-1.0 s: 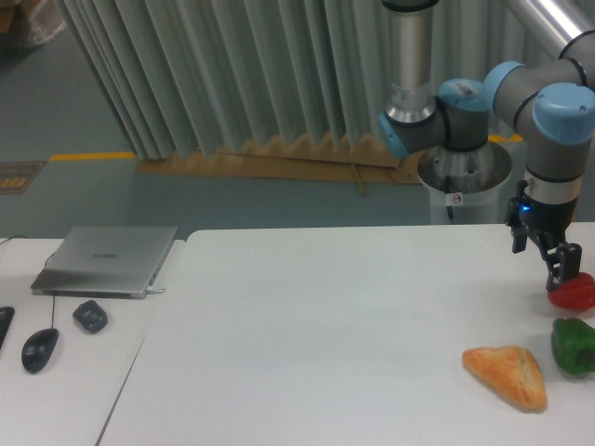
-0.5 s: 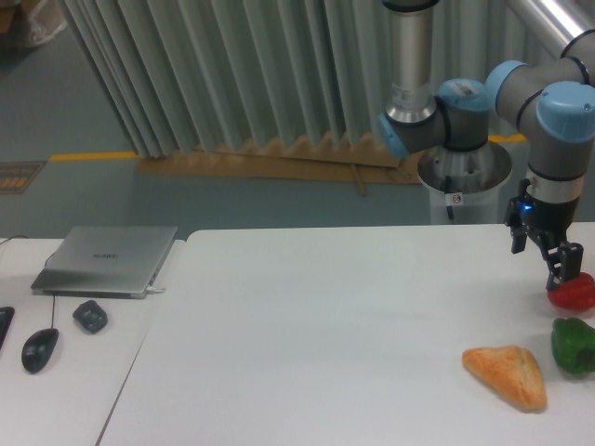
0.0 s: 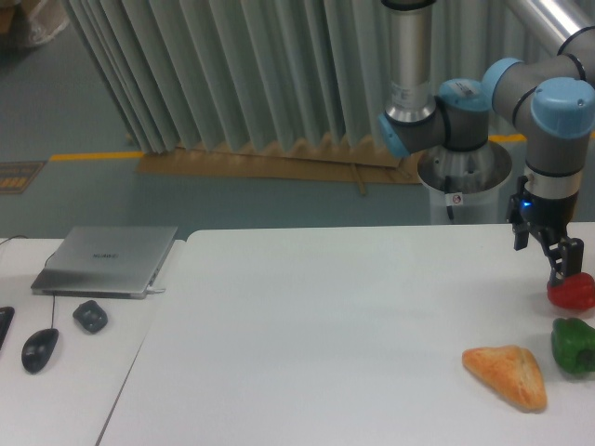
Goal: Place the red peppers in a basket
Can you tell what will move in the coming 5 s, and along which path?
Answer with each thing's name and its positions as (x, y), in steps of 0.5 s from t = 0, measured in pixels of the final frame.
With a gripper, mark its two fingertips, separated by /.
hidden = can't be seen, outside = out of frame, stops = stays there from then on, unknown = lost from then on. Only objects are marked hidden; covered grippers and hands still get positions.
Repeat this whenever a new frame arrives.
gripper: (557, 281)/(523, 248) (557, 281)/(523, 248) (569, 286)/(542, 250) (582, 289)/(560, 251) (590, 295)/(565, 256) outside/(572, 267) outside/(572, 266) (593, 308)/(570, 267) (588, 298)/(579, 282) (580, 292)/(572, 277) (588, 303)/(563, 266)

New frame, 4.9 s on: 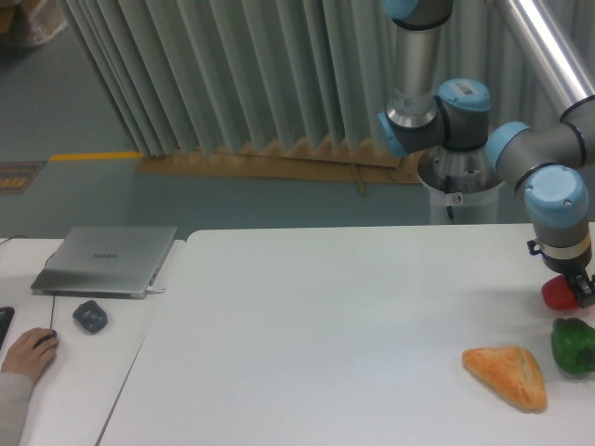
red bell pepper: (564, 293) (564, 293) (564, 293) (565, 293) (566, 285) (572, 270) hidden hidden hidden hidden hidden
gripper: (586, 300)/(565, 269) (588, 306)/(562, 267) (591, 311)/(564, 272) (581, 300)/(573, 288) (582, 290)/(574, 278) outside/(587, 263) outside outside outside outside outside

